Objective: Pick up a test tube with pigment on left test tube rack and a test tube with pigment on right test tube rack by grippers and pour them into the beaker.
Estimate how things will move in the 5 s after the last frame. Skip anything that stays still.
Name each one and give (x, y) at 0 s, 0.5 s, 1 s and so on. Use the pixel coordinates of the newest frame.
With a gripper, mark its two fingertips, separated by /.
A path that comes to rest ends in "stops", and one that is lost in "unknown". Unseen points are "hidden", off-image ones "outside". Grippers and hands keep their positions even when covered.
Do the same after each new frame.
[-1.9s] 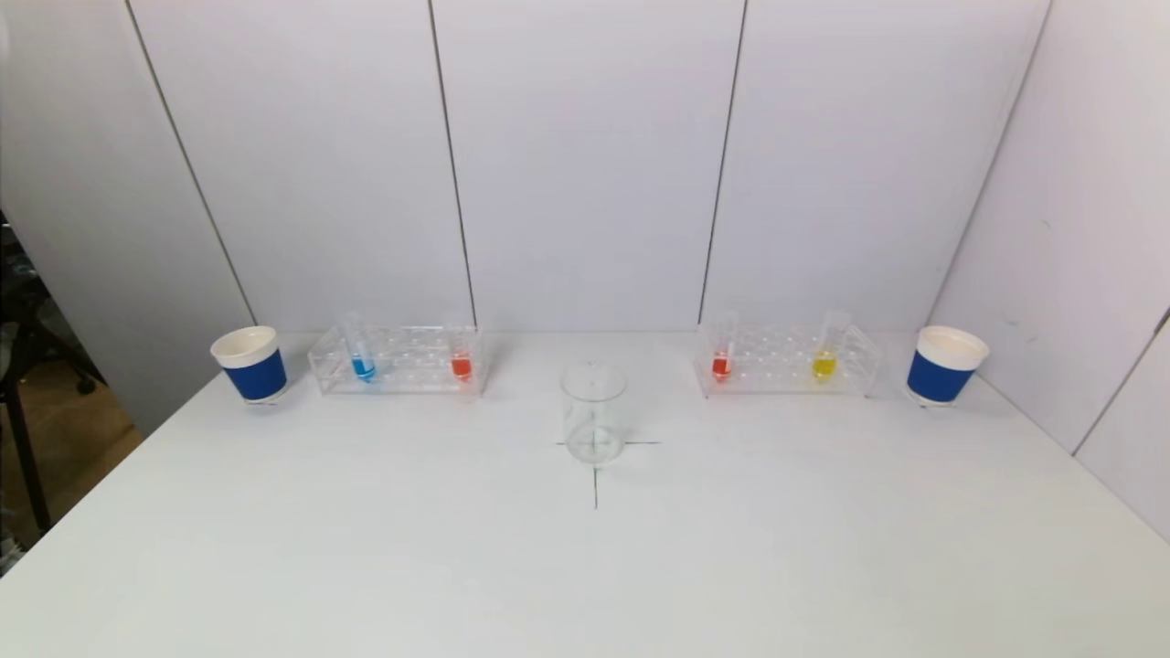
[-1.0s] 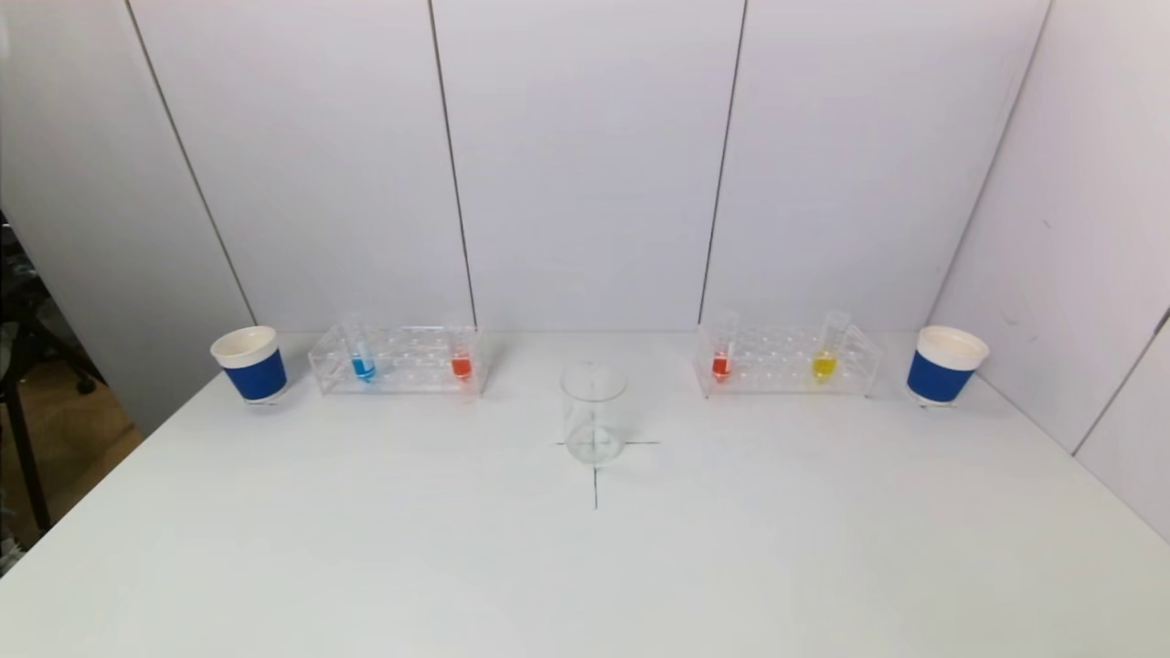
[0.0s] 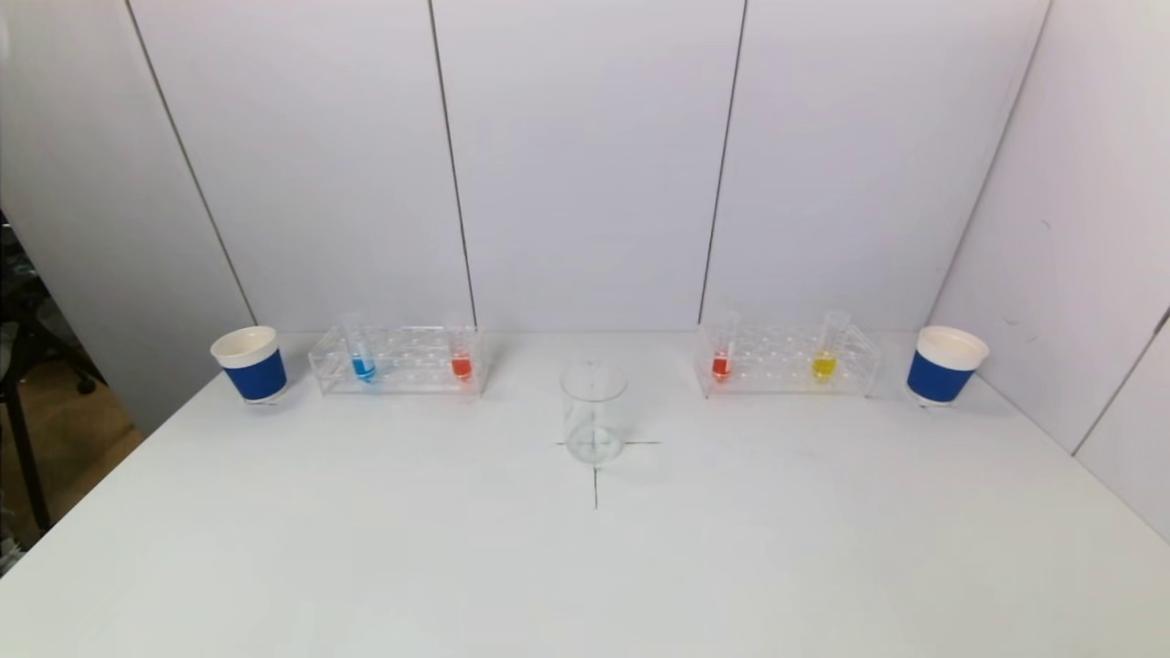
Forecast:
robot's left gripper: outside outside (69, 268)/(197, 269) (207, 289)/(303, 290) (264, 320)/(343, 319) (291, 330)/(363, 328) (304, 332)/(372, 330) (309, 324)/(376, 323) (312, 319)/(378, 318) stops

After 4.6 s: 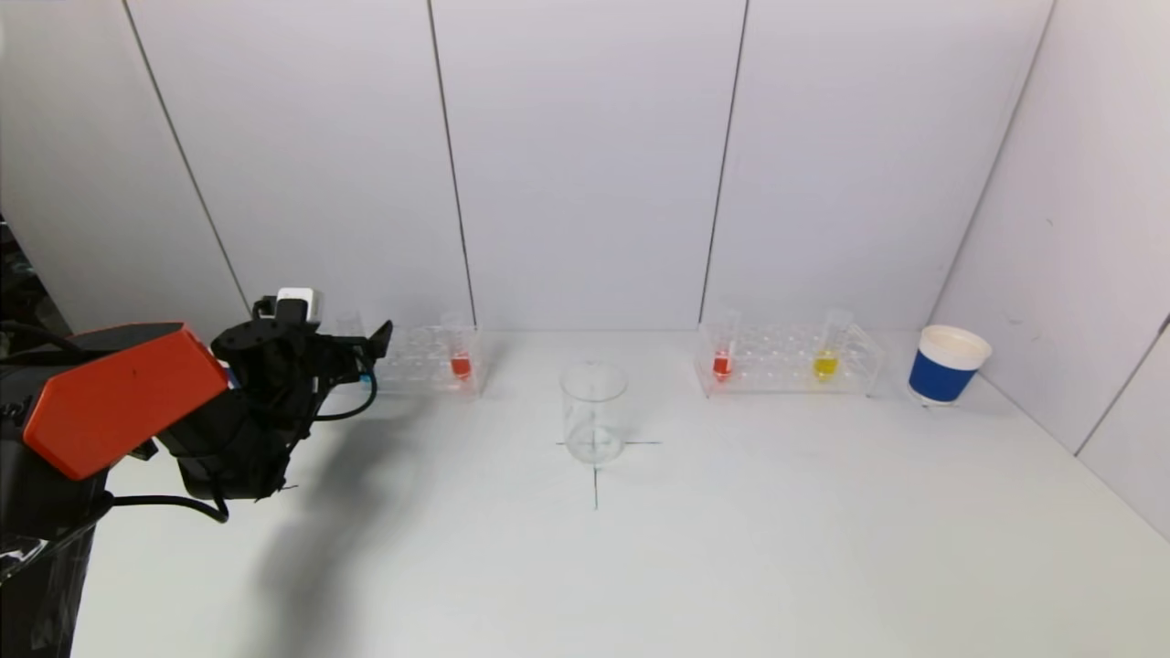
test tube with blue pigment: (360, 349) (360, 349) (360, 349) (360, 349) (360, 349) (360, 349) (358, 346) (347, 318) (357, 270) (390, 216) (430, 172)
robot's left gripper: (315, 318)/(381, 317) (317, 319)/(382, 317) (318, 320)/(383, 319) (318, 320)/(383, 318) (334, 316)/(367, 315) (343, 316)/(359, 316) (343, 315)/(358, 315) (335, 290)/(351, 290) (326, 229)/(343, 228) (335, 156)/(353, 156) (414, 122)/(432, 123)

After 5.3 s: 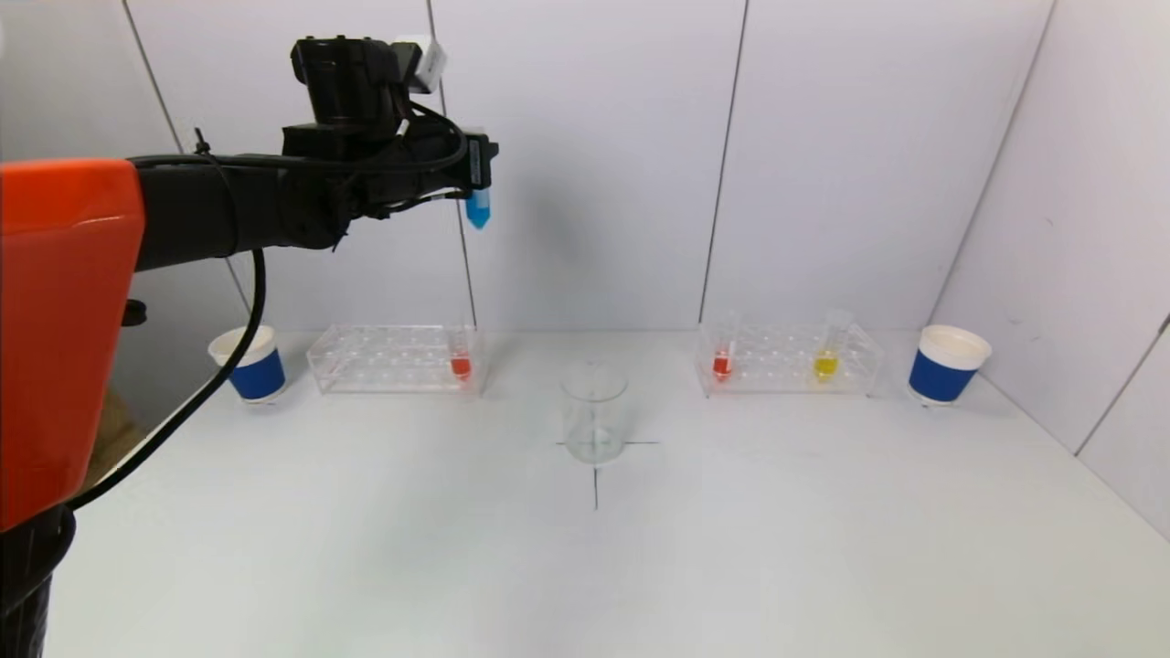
test tube with blue pigment: (475, 179) (528, 212) (548, 245) (558, 261) (558, 280) (557, 289) (556, 297) (549, 306) (542, 306) (550, 313) (553, 316)
robot's left gripper: (465, 128)/(482, 129) (523, 161)/(540, 164) (555, 198)/(570, 205) (577, 224)/(588, 235) (589, 251)/(596, 266) (601, 265)/(606, 282) (594, 273)/(597, 291) (582, 284)/(583, 303) (576, 285)/(575, 303) (585, 295)/(583, 313) (587, 297)/(585, 315)

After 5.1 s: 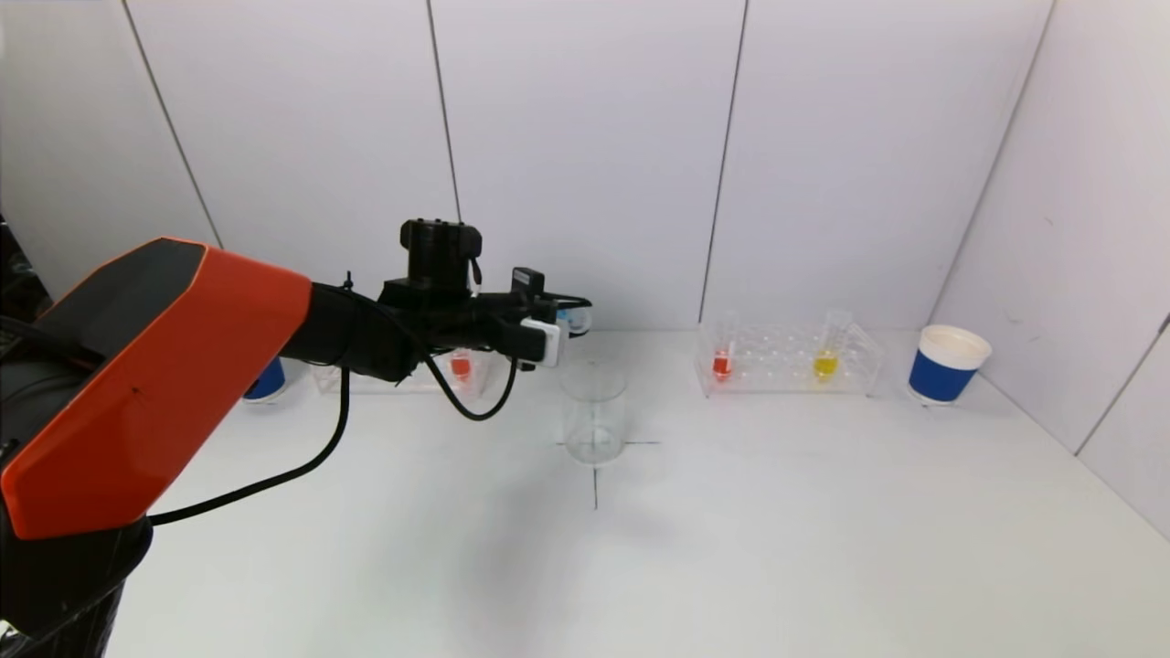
test tube with blue pigment: (554, 316) (556, 316) (558, 311) (558, 307) (558, 304) (558, 300) (559, 289) (561, 291) (574, 294) (564, 197) (444, 132)
robot's left gripper: (587, 297)/(585, 315) (588, 299)/(585, 316) (590, 294)/(587, 311) (590, 292)/(586, 309) (590, 286)/(585, 302) (589, 282)/(584, 298) (592, 270)/(586, 285) (593, 271)/(587, 286) (605, 271)/(602, 289) (589, 152)/(597, 173) (463, 66)/(484, 83)

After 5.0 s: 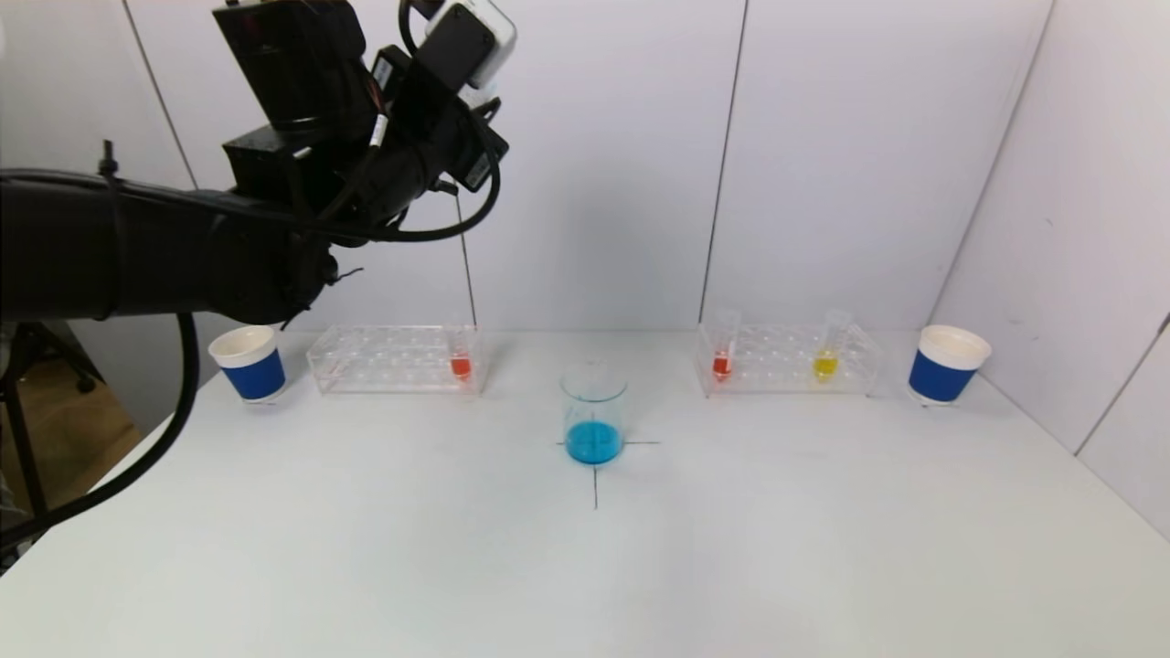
test tube with blue pigment: (444, 132) (335, 125) (225, 119) (194, 161) (164, 203) (166, 237) (191, 267) (212, 296) (228, 324) (237, 338) (241, 343)
robot's left gripper: (463, 66)/(484, 83) (316, 31)/(346, 40) (206, 58)/(237, 62) (150, 105)/(178, 106) (130, 159)/(155, 158) (140, 200)/(163, 199) (173, 232)/(194, 231) (196, 260)/(215, 258) (211, 285)/(229, 284) (218, 301)/(236, 300) (218, 304)/(236, 302)

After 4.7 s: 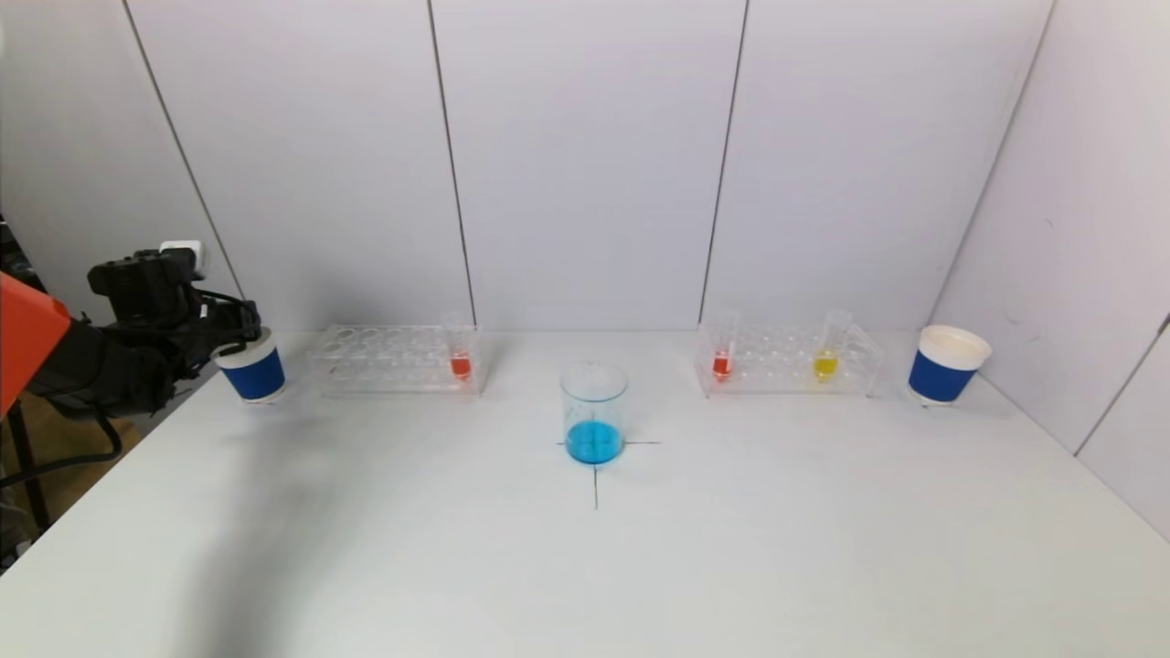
robot's left gripper: (218, 303)/(236, 301) (217, 304)/(236, 302) (197, 303)/(254, 298) (177, 290)/(256, 283) (153, 256)/(244, 251) (131, 249)/(244, 249) (9, 315)/(153, 312) outside/(27, 466) outside outside outside

